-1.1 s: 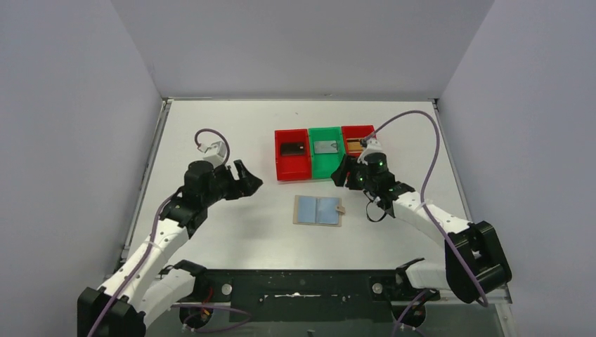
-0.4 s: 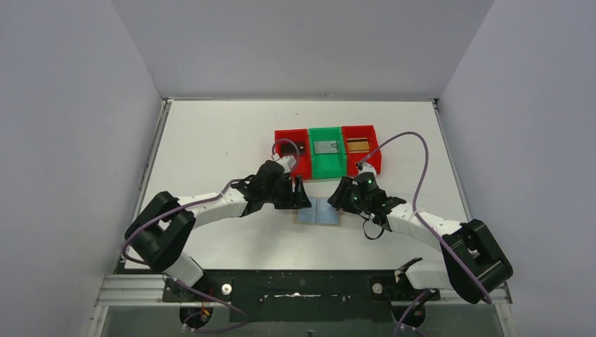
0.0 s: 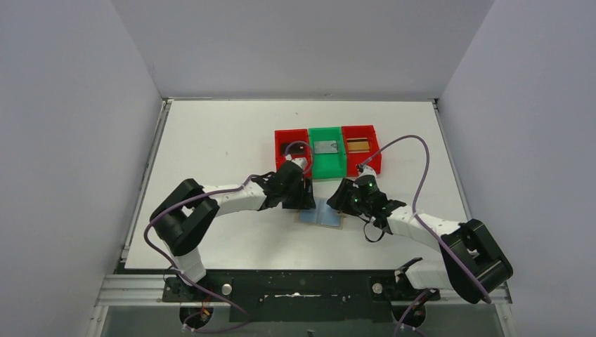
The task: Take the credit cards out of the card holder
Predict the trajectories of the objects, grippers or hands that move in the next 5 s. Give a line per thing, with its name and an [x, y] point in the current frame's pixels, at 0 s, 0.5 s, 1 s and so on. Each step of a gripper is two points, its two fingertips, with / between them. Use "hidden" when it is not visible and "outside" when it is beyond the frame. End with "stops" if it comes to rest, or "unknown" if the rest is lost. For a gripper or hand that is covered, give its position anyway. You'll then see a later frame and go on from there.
robot's left gripper: [301, 206]/[312, 206] [304, 206]/[308, 207] [310, 213]/[314, 213] [309, 218]/[311, 218] [277, 200]/[283, 199] [247, 198]/[254, 196] [245, 200]/[252, 198] [245, 201]/[252, 199] [244, 201]/[254, 199] [240, 200]/[256, 196] [222, 180]/[247, 173]
robot's right gripper: [330, 202]/[338, 205] [331, 204]/[339, 207] [328, 201]/[335, 204] [327, 201]/[335, 204] [316, 206]/[331, 206] [312, 215]/[327, 212] [311, 213]/[320, 212] [317, 194]/[340, 194] [350, 201]/[371, 208] [327, 207]/[344, 210] [359, 164]/[385, 172]

